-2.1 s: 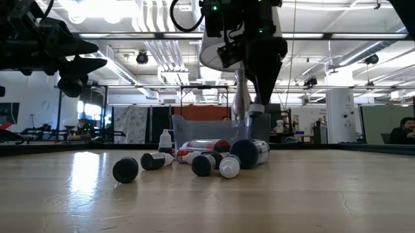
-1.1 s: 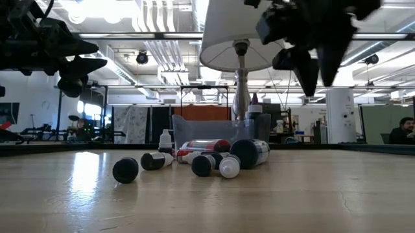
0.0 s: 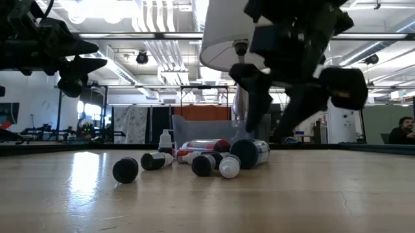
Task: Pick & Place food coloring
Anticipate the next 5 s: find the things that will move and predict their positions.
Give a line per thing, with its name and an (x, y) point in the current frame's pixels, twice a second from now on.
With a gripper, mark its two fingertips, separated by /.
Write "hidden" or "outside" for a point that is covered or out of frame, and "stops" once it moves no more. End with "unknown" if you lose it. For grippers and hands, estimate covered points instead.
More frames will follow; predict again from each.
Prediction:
large blue food coloring bottle: (252, 153) (259, 153) (265, 153) (299, 136) (369, 109) hidden hidden hidden hidden hidden (410, 152)
robot's right gripper: (271, 142)/(249, 133) (293, 160)/(272, 153) (296, 161)/(276, 155) (311, 159)/(301, 157) (397, 95)/(385, 97) outside outside outside outside outside outside

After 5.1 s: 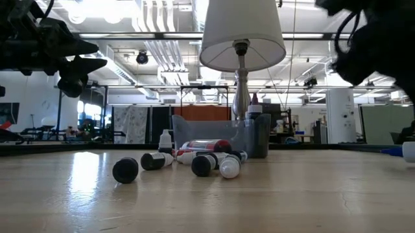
large blue food coloring bottle: (410, 152) (410, 152) (408, 148) (406, 141) (349, 136) (247, 149) stops
small red bottle with white cap: (189, 156) (189, 156) (189, 156) (189, 156) (187, 156) (180, 155) (171, 155) stops
small dark bottle with white cap: (196, 158) (196, 158) (196, 158) (196, 158) (194, 158) (191, 159) (179, 160) stops
robot's right gripper: outside outside outside (410, 167)/(413, 165) (287, 72)/(292, 75) (269, 79)/(274, 81) (270, 106)/(273, 107) (259, 133)/(267, 133) (264, 163)/(269, 159) (261, 143)/(266, 143) (247, 155)/(255, 154)

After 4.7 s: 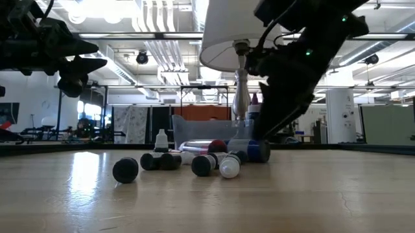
large blue food coloring bottle: (245, 150) (246, 151) (257, 150) (256, 92) (245, 59) (238, 46) (240, 48) (241, 52) (242, 55) (243, 58) (169, 77)
robot's left gripper: (104, 67)/(99, 57) (105, 59)/(100, 47) (107, 52)/(104, 38) (116, 55)/(116, 42) (153, 54)/(154, 40) (199, 40)/(200, 23) (216, 48)/(214, 25) (226, 48)/(224, 24) (227, 55)/(226, 36) (225, 58)/(225, 49) (181, 63)/(181, 56)
robot's right gripper: (254, 140)/(260, 141) (248, 157)/(256, 157) (269, 162)/(273, 162) (261, 87)/(269, 93) (247, 63)/(253, 70) (247, 53)/(252, 61) (250, 58)/(255, 65) (252, 62)/(257, 68) (252, 63)/(257, 69) (254, 67)/(260, 74) (296, 93)/(299, 101)

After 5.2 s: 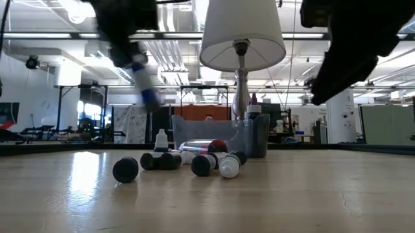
large blue food coloring bottle: (144, 83) (115, 114) (101, 128) (99, 127) (99, 127) (105, 121) (124, 101) (164, 97) (191, 116) (190, 128) (188, 128)
robot's left gripper: (135, 71)/(133, 66) (105, 109)/(103, 109) (106, 105)/(102, 104) (106, 99)/(103, 96) (106, 98)/(97, 95) (105, 109)/(96, 107) (106, 107)/(102, 105) (177, 58)/(178, 56) (194, 102)/(194, 103) (189, 110)/(189, 110) (180, 76)/(181, 73)
robot's right gripper: (311, 97)/(312, 104) (320, 114)/(326, 118) (319, 113)/(326, 118) (315, 117)/(319, 121) (309, 119)/(313, 122) (312, 125)/(316, 127) (313, 127)/(317, 129) (306, 114)/(310, 116) (313, 116)/(318, 118) stops

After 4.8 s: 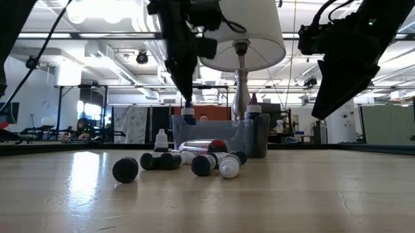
large red food coloring bottle: (202, 148) (202, 148) (202, 148) (195, 149) (184, 149) (172, 150) (161, 150) (163, 150) (152, 138) (111, 103) (67, 105)
small dark bottle with white cap: (161, 144) (161, 144) (161, 144) (161, 144) (157, 145) (152, 145) (147, 145) stops
small red bottle with white cap: (169, 155) (169, 155) (169, 155) (162, 155) (146, 155) (128, 156) (111, 156) stops
robot's left gripper: (189, 99)/(190, 98) (161, 78)/(152, 73) (199, 114)/(187, 115) (214, 144)/(205, 148) (182, 129)/(177, 128) (136, 140)/(126, 141) (143, 143)/(135, 145) (148, 151)/(140, 151) (142, 152)/(138, 152) (88, 80)/(82, 79) (40, 92)/(34, 87)
robot's right gripper: (314, 118)/(318, 119) (317, 119)/(315, 119) (319, 115)/(313, 118) (318, 115)/(313, 118) (316, 115)/(312, 117) (314, 114)/(310, 116) (313, 114)/(309, 116) (303, 115)/(302, 117) (303, 116)/(302, 117) (307, 121)/(306, 122) (309, 123)/(310, 125)

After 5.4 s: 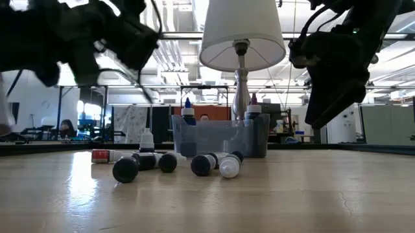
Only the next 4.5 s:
robot's left gripper: outside outside outside outside outside (75, 51)/(87, 46) outside outside outside outside
robot's right gripper: (308, 125)/(313, 129) (307, 125)/(314, 130) (308, 127)/(315, 131) (309, 130)/(315, 132) (306, 131)/(311, 132) (306, 131)/(312, 133) (299, 132)/(306, 134) stops

